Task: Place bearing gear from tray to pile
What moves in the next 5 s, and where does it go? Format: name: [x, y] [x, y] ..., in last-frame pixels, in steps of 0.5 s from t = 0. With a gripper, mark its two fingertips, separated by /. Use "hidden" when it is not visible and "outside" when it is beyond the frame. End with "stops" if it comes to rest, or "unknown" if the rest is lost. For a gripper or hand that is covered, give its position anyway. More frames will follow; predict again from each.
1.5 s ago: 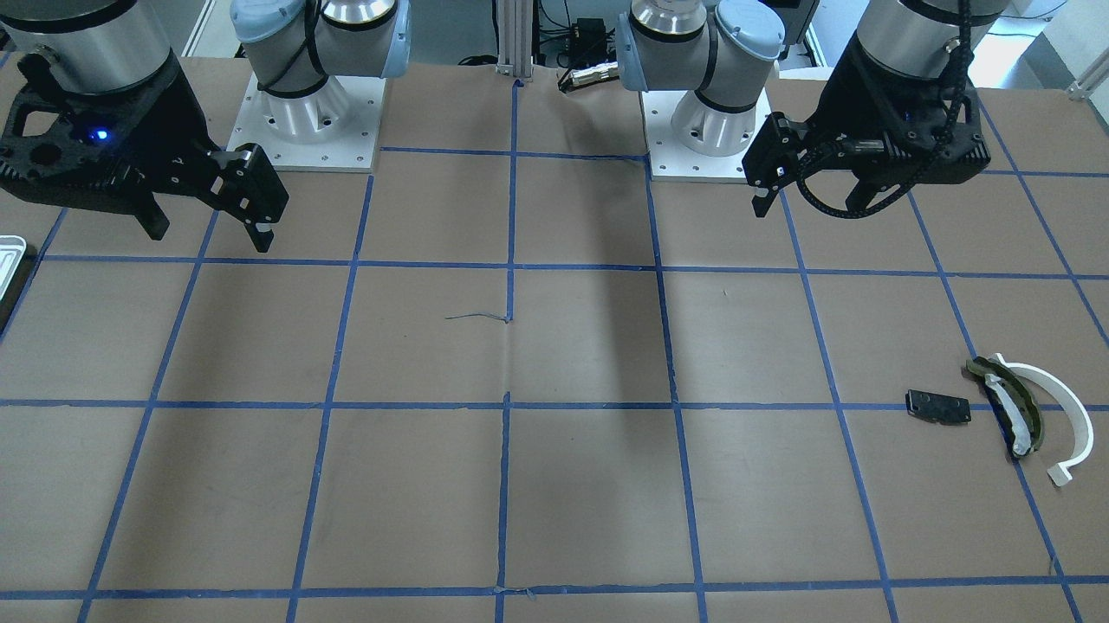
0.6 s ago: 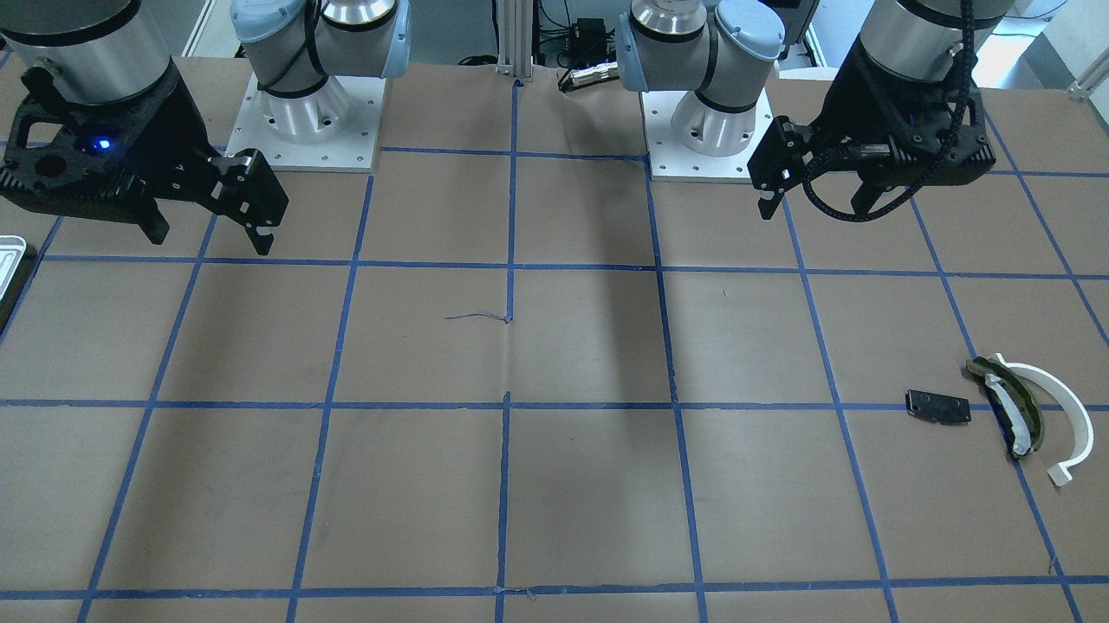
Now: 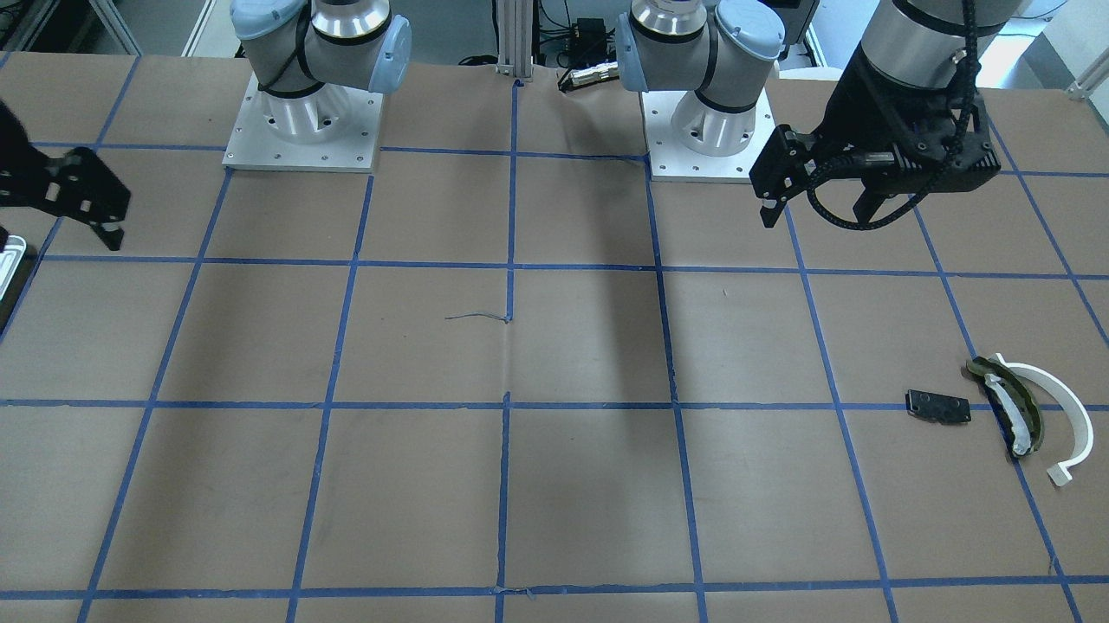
robot's right gripper: [114, 244]/[6, 245] outside outside outside outside outside outside outside outside outside [110, 354]/[86, 364]

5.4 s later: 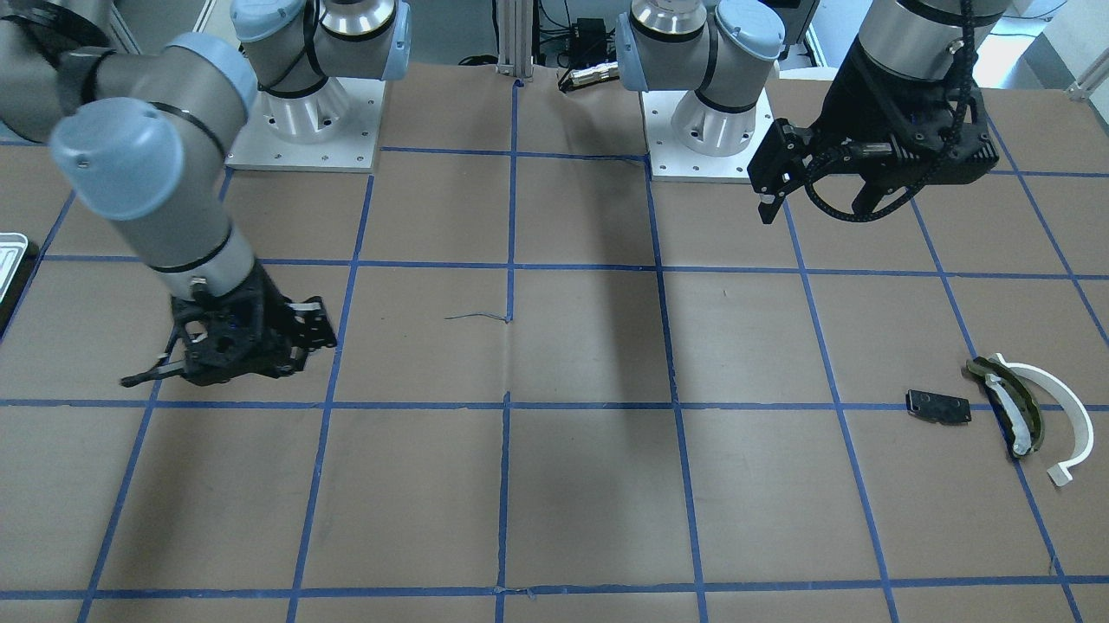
robot's left gripper: [852, 215]/[767, 218] [853, 216]/[767, 218] [853, 215]/[767, 217] [854, 215]/[769, 217] [833, 221]/[750, 224] [686, 277]/[614, 287] [593, 320]/[533, 335] [573, 344]/[517, 358] [561, 364]/[504, 370] [571, 370]/[516, 376] [565, 372]/[532, 377]
robot's right gripper: [292, 370]/[270, 377] [461, 365]/[442, 368] [517, 366]/[500, 368] [510, 359]/[463, 361] [340, 337]/[259, 345] [84, 313]/outside outside outside outside outside outside

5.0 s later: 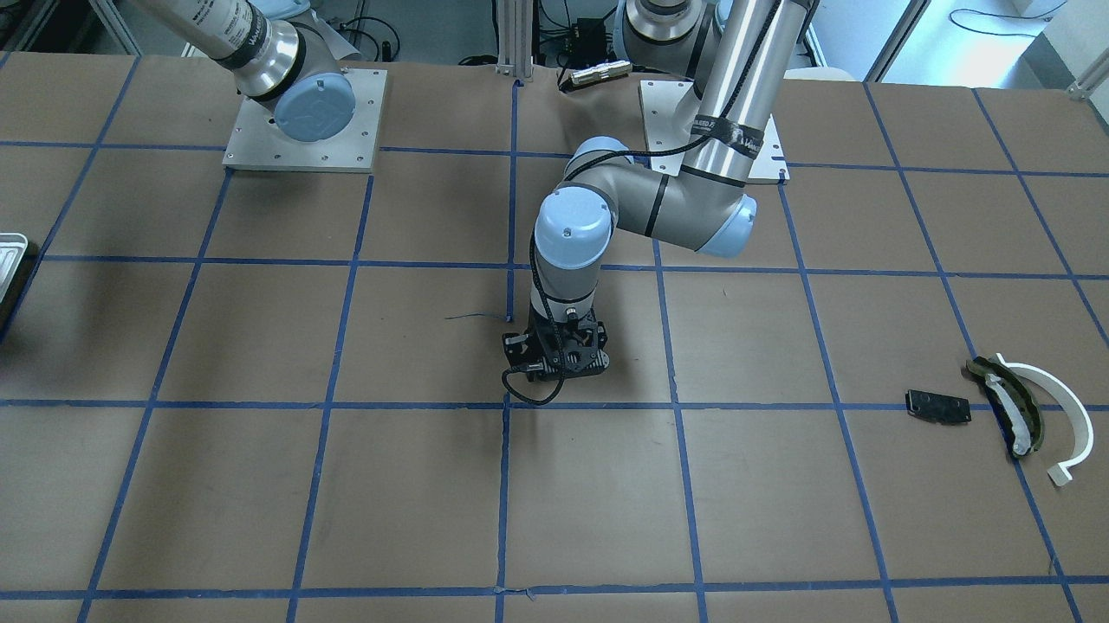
robot's left gripper: [566, 372]/[530, 376] [559, 373]/[541, 376] [637, 378]/[619, 378] [843, 375]/[824, 375] [930, 350]/[912, 349] [933, 353]/[916, 352] [931, 369]/[915, 367] [958, 364]/[906, 360] [912, 367]/[854, 364] [756, 374]/[697, 380] [597, 352]/[539, 362]
robot's right gripper: outside outside outside [12, 279]/outside [243, 322]/[231, 325] [433, 354]/[422, 355] [512, 376]/[503, 376] [523, 375]/[491, 378] [447, 345]/[372, 344] [358, 251]/[270, 250] [350, 236]/[257, 235]

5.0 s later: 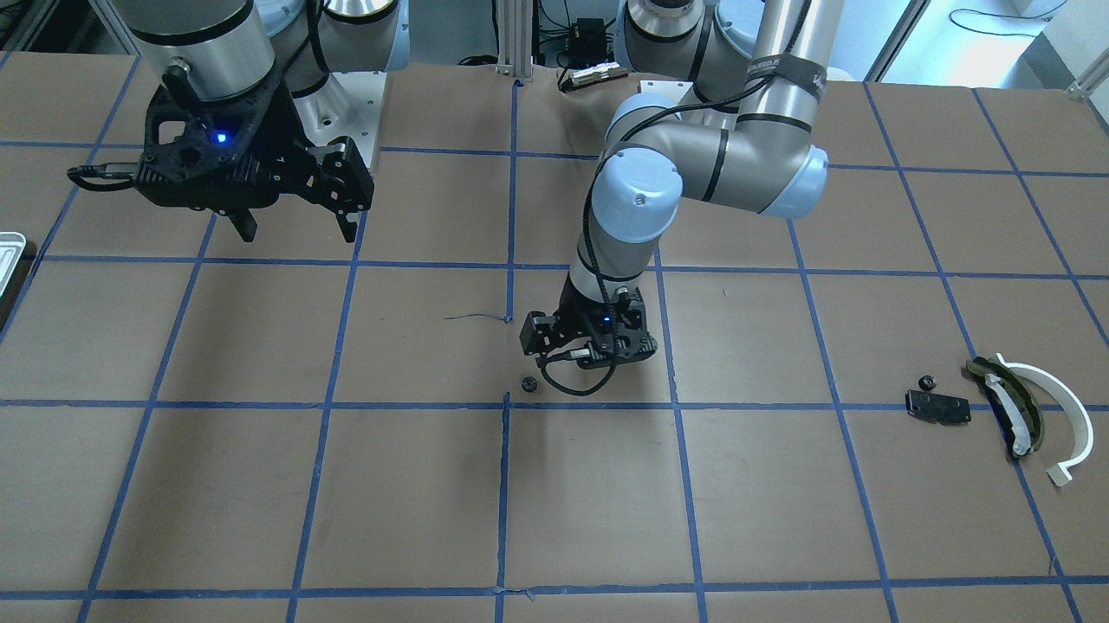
robot's left gripper: [603, 353]/[545, 362] [566, 365]/[508, 375] [563, 372]/[509, 382] [549, 383]/[516, 389] [544, 387]/[528, 390] [714, 381]/[698, 382] [892, 361]/[876, 361] [925, 357]/[909, 356] [916, 364]/[901, 363] [921, 375]/[907, 374] [928, 377]/[900, 375]

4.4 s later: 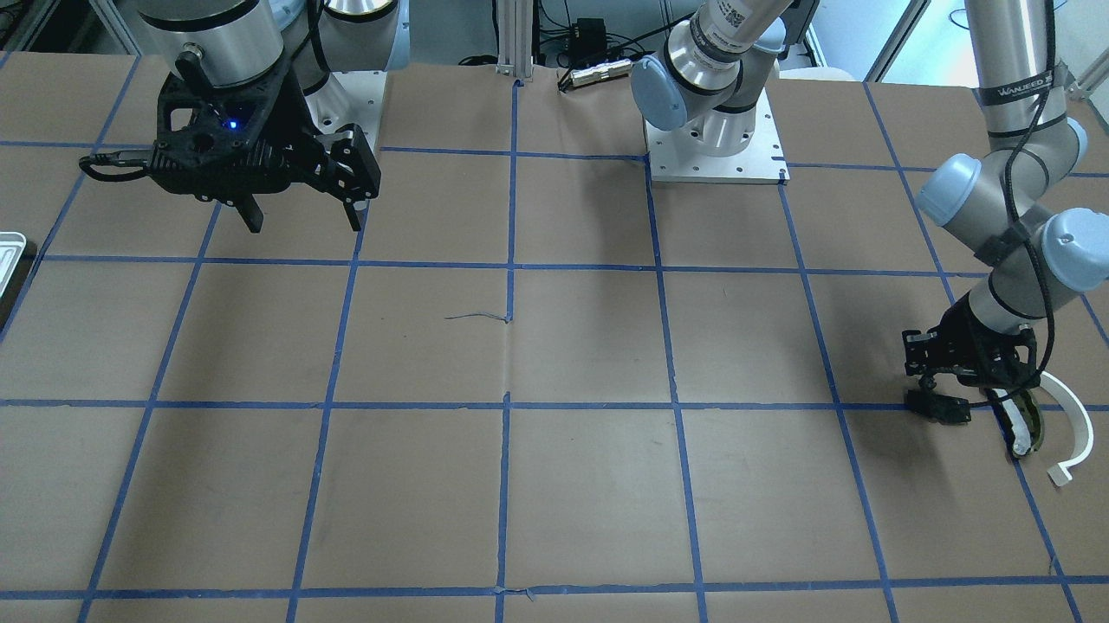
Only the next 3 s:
robot's left gripper: [921, 373]/[906, 372] [924, 378]/[900, 376] [958, 372]/[898, 369] [892, 314]/[815, 322] [805, 213]/[720, 214] stops

